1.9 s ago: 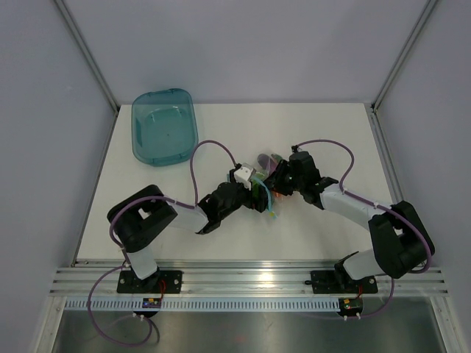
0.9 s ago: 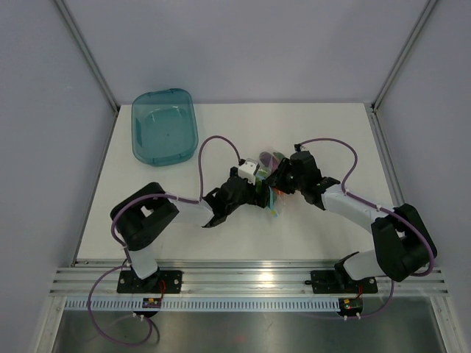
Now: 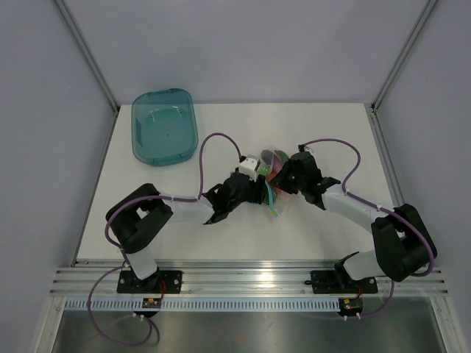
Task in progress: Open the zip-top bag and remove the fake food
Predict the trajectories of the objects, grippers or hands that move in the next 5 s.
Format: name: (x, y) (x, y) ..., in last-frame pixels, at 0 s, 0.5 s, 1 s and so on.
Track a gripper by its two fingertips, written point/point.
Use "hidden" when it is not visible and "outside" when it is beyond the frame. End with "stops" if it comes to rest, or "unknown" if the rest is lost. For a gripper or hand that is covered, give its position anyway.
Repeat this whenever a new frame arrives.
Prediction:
green bell pepper: (266, 194) (262, 193) (262, 194) (264, 194) (264, 194) (261, 192) (259, 191) (256, 189) (249, 187) (242, 183) (231, 173)
small orange pumpkin: (277, 183) (275, 182) (275, 182) (275, 182) (275, 182) (275, 180) (273, 177) (272, 176) (274, 174) stops
robot's left gripper: (254, 183)/(266, 188) (247, 182)/(258, 185) (247, 184)/(248, 184) (241, 185)/(258, 189) (243, 191)/(264, 194) (246, 192)/(268, 191) (246, 191)/(264, 188) (242, 188)/(261, 185) (234, 182)/(253, 180) (226, 180)/(246, 177) (215, 170)/(236, 167)
robot's right gripper: (272, 181)/(275, 183) (274, 181)/(277, 183) (274, 181)/(277, 183) (274, 181)/(277, 182) (274, 182)/(277, 183) (270, 186)/(273, 188) (267, 185)/(269, 187) (268, 185)/(270, 186) (276, 184)/(278, 185) (280, 185)/(282, 186) (281, 185)/(282, 186)

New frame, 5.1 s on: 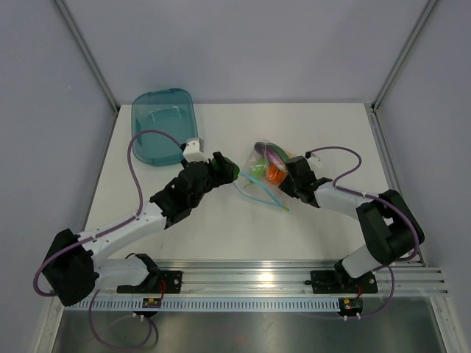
green bell pepper: (229, 171) (202, 159) (178, 149) (178, 147) stops
robot's left gripper: (211, 169)/(232, 165) (183, 161)/(204, 152) (163, 158)/(180, 144) (163, 144)/(177, 129) (163, 145)/(176, 130) (163, 143)/(176, 127) (162, 144)/(176, 127) (160, 143)/(175, 125) (173, 158)/(190, 140) (179, 181)/(196, 166) (177, 179)/(195, 164)
robot's right gripper: (281, 185)/(282, 186) (281, 186)/(283, 187) (281, 184)/(283, 185) (281, 184)/(282, 185) (280, 184)/(281, 185) (279, 183)/(280, 184) (279, 183)/(280, 184) (278, 180)/(283, 184) (273, 175)/(287, 178) (251, 185)/(268, 180) (258, 184)/(262, 183)

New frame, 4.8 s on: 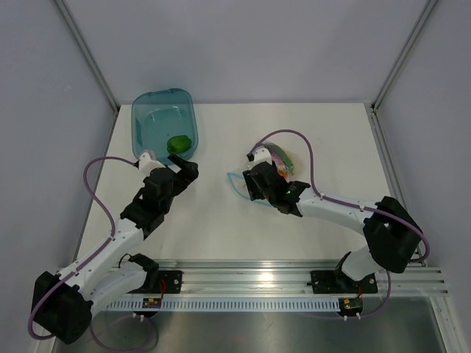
clear zip-top bag with blue seal: (266, 175) (257, 171) stops
small orange pumpkin: (277, 174) hidden hidden (263, 174) stops
purple eggplant: (272, 156) (267, 153) (264, 152) stops
pale round potato: (297, 168) hidden hidden hidden hidden hidden hidden hidden hidden hidden (285, 173)
robot's left gripper: (178, 179)/(195, 164) (177, 179)/(195, 164) (187, 174)/(206, 163) (200, 175)/(215, 168) (211, 180)/(221, 174) (215, 180)/(225, 175) (218, 182)/(227, 177) (222, 182)/(231, 177) (227, 177)/(236, 173) (230, 174)/(239, 171) (229, 172)/(241, 169)
robot's right gripper: (251, 187)/(266, 181) (253, 178)/(253, 178) (237, 171)/(250, 166) (256, 161)/(269, 159) (272, 158)/(284, 159) (271, 161)/(282, 163) (271, 160)/(282, 162) (273, 161)/(283, 163) (272, 161)/(282, 164) (263, 150)/(272, 151) (266, 143)/(276, 145)

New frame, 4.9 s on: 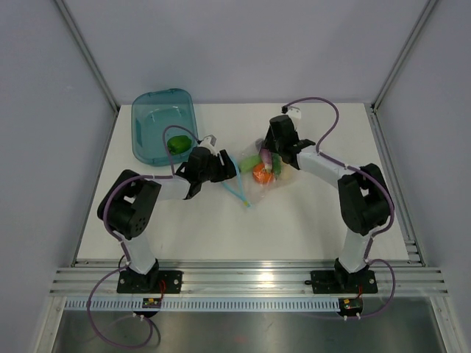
light green gourd: (249, 163) (249, 165) (249, 167) (248, 167) (246, 167) (231, 166) (210, 159) (182, 144) (168, 137) hidden (159, 149)
purple eggplant: (264, 154) (259, 155) (255, 156) (255, 157) (255, 157) stops
robot's left gripper: (228, 173)/(240, 170) (231, 172)/(243, 170) (230, 171)/(243, 169) (234, 170)/(243, 169) (233, 170)/(242, 169) (219, 169)/(229, 168) (193, 160)/(204, 157) (163, 155)/(174, 149) (153, 151)/(161, 143) (148, 152)/(155, 144) (143, 155)/(158, 136)
robot's right gripper: (267, 142)/(276, 144) (258, 145)/(268, 147) (256, 147)/(265, 149) (255, 148)/(264, 149) (261, 150)/(268, 151) (268, 151)/(274, 153) stops

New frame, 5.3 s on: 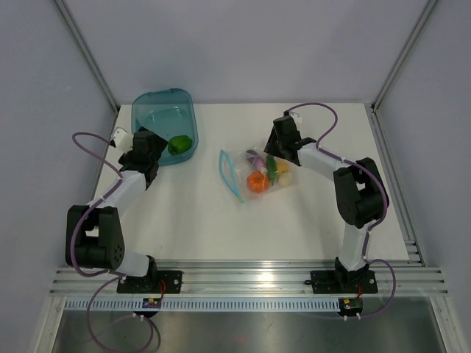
robot's left gripper: (145, 160)/(158, 140) (163, 160)/(178, 143) (184, 181)/(197, 169) (201, 181)/(214, 173) (204, 177)/(218, 170) (206, 169)/(221, 164) (224, 164)/(240, 163) (226, 166)/(243, 164) (224, 167)/(240, 165) (239, 168)/(240, 168) (240, 162)/(240, 162)
robot's right gripper: (267, 149)/(274, 151) (267, 148)/(277, 152) (269, 155)/(279, 158) (269, 168)/(279, 172) (268, 166)/(278, 170) (268, 165)/(279, 169) (275, 166)/(287, 170) (281, 165)/(296, 170) (284, 163)/(299, 170) (290, 167)/(291, 168) (297, 170)/(297, 170)

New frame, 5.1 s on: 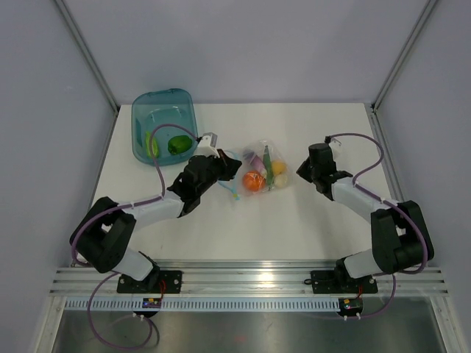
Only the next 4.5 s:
clear zip-top bag with blue seal: (255, 170) (253, 171) (253, 172) (251, 174) (249, 178) (249, 178) (250, 178) (253, 177) stops
robot's left gripper: (241, 162)/(241, 162) (241, 164)/(241, 164) (241, 164)/(241, 164) (232, 161)/(241, 161) (211, 167)/(221, 163) (206, 180)/(208, 179) (219, 180)/(222, 179) (226, 180)/(235, 176) (228, 180)/(242, 176) (234, 185)/(248, 180)
robot's right gripper: (301, 169)/(301, 169) (310, 168)/(310, 168) (309, 167)/(310, 168) (305, 164)/(309, 167) (303, 164)/(308, 167) (302, 163)/(307, 167) (298, 165)/(303, 168) (286, 169)/(292, 172) (267, 175)/(273, 177) (264, 179)/(270, 181)

